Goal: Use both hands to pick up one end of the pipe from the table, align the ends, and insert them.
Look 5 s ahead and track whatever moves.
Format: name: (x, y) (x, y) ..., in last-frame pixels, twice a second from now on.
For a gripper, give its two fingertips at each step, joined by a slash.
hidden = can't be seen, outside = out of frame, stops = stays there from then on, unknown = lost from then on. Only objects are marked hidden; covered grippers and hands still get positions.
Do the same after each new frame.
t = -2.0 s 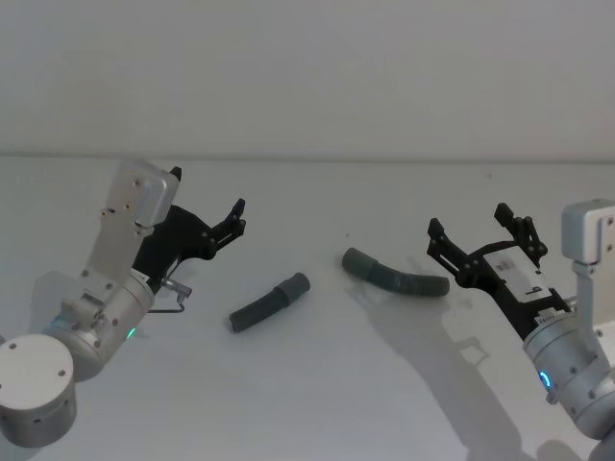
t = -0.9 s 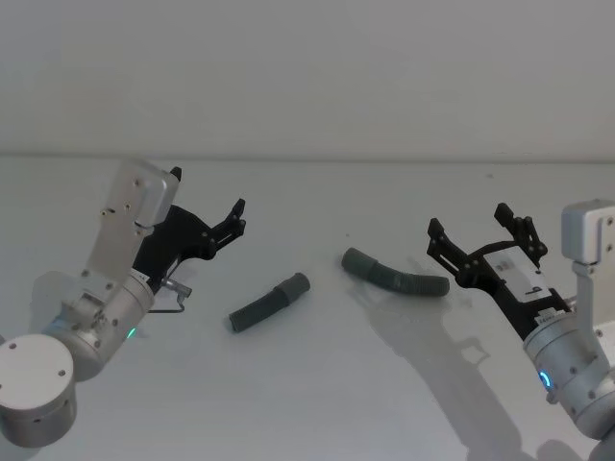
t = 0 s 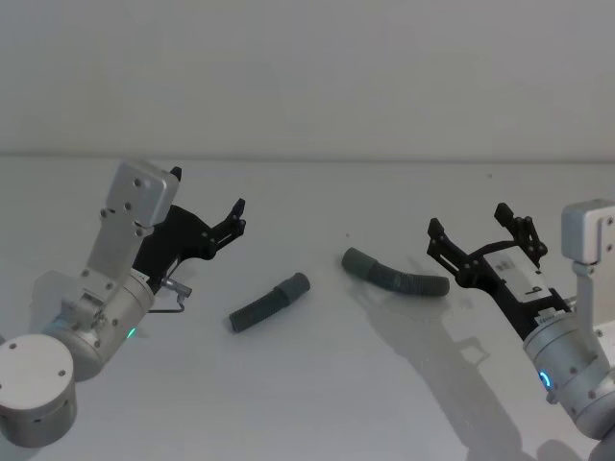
robot's left gripper: (180, 169)/(241, 202) (200, 161)/(258, 195) (248, 174)/(299, 212) (262, 204)/(308, 242) (261, 235)/(305, 274) (269, 257)/(311, 297) (265, 261)/(307, 300) (263, 264)/(306, 303) (266, 270)/(309, 309) (265, 276)/(308, 315) (258, 279)/(300, 317)
robot's right gripper: (434, 224)/(498, 208) (426, 220)/(487, 199) (413, 230)/(464, 197) (416, 240)/(456, 203) (407, 250)/(443, 214) (394, 267)/(427, 232) (381, 279)/(413, 244) (376, 287)/(407, 253) (376, 291)/(406, 256) stops

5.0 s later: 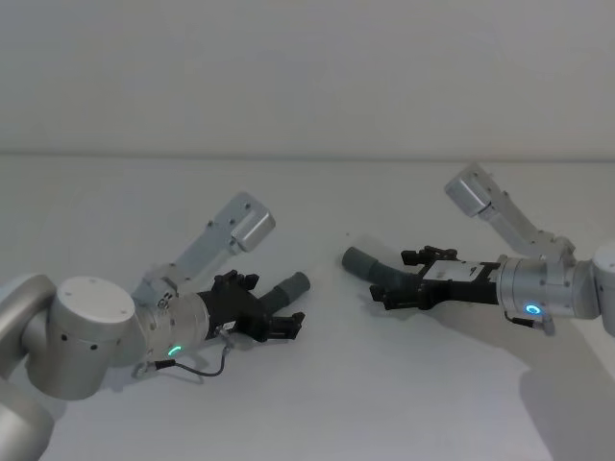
robot's left gripper: (258, 279)/(300, 317) (254, 280)/(297, 318) (256, 282)/(294, 317) (257, 284)/(292, 316) (259, 286)/(290, 314) (261, 288)/(287, 312) (263, 290)/(285, 310) (264, 292)/(282, 308) (266, 294)/(280, 307) stops
robot's right gripper: (373, 292)/(402, 258) (373, 294)/(403, 260) (378, 287)/(396, 266) (385, 281)/(393, 272) stops

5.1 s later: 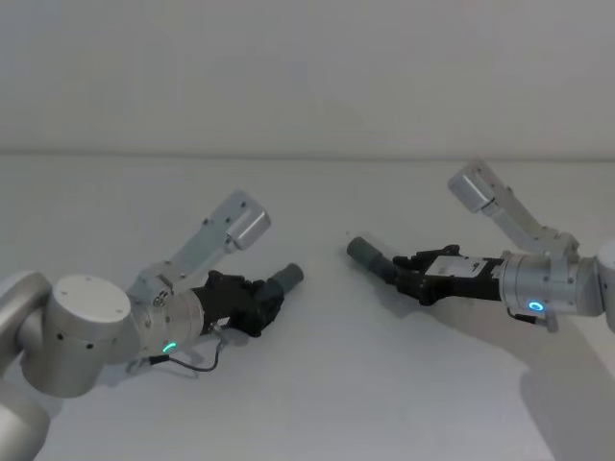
short gray corrugated pipe: (266, 295) (265, 271) (265, 248) (263, 229) (255, 234) (249, 238) stops
long bent gray corrugated pipe: (393, 271) (409, 266) (425, 262) (435, 259) (427, 264) (417, 265) (403, 253) (390, 243) (380, 238) (374, 237) (367, 235)
robot's left gripper: (265, 287)/(279, 300) (271, 242)/(285, 256) (272, 217)/(283, 235) (267, 217)/(274, 238) (259, 223)/(262, 245) (256, 226)/(258, 248) stops
robot's right gripper: (386, 275)/(394, 266) (400, 250)/(409, 239) (419, 255)/(427, 242) (435, 266)/(441, 250) (432, 274)/(436, 257) (415, 279)/(417, 260) (403, 265)/(403, 246) (388, 255)/(388, 237) (378, 250)/(378, 232) (371, 250)/(371, 231) (366, 248)/(364, 230)

